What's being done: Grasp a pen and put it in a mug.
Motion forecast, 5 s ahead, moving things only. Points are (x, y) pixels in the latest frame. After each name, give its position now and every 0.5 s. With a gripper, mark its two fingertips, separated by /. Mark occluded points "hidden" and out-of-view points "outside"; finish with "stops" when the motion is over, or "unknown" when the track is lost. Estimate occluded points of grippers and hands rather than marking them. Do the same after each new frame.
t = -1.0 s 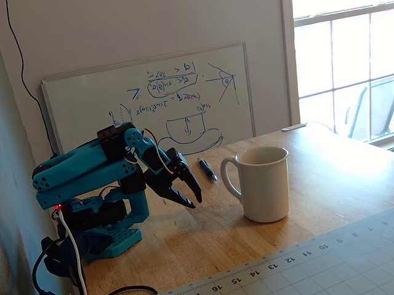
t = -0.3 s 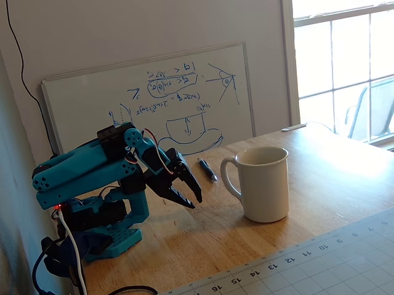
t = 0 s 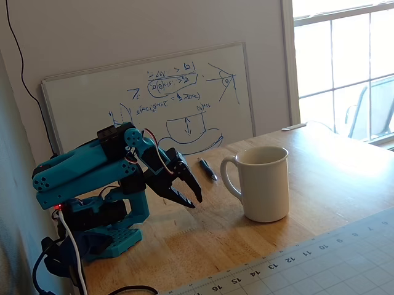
blue pen with silver tip: (207, 169) (207, 169) (207, 169) (207, 169) (207, 169) (207, 169) (207, 169) (202, 170) (211, 143) (220, 117) (230, 103)
black robot gripper: (194, 207)/(201, 202) (190, 197)/(203, 185) (185, 173)/(205, 162) (196, 158)/(221, 150) (201, 167)/(230, 162) (201, 175)/(230, 172) (196, 175)/(215, 174) (198, 176)/(205, 175) (209, 152)/(215, 151) (221, 129)/(226, 126) (235, 111)/(239, 109)

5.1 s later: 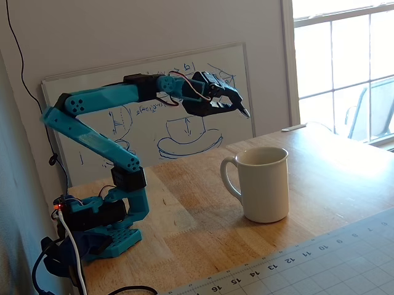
blue pen with silver tip: (232, 101) (231, 118) (233, 109) (247, 70) (256, 117) (261, 165) (258, 182) (261, 180) stops
black robot gripper: (238, 108)/(243, 107) (242, 115)/(244, 107) (240, 93)/(240, 90) (247, 51)/(247, 49) (262, 101)/(261, 99) (263, 114)/(262, 112) (257, 104)/(256, 102) (244, 101)/(241, 96) (227, 123)/(226, 117) (206, 176)/(207, 171) (195, 202)/(198, 198)

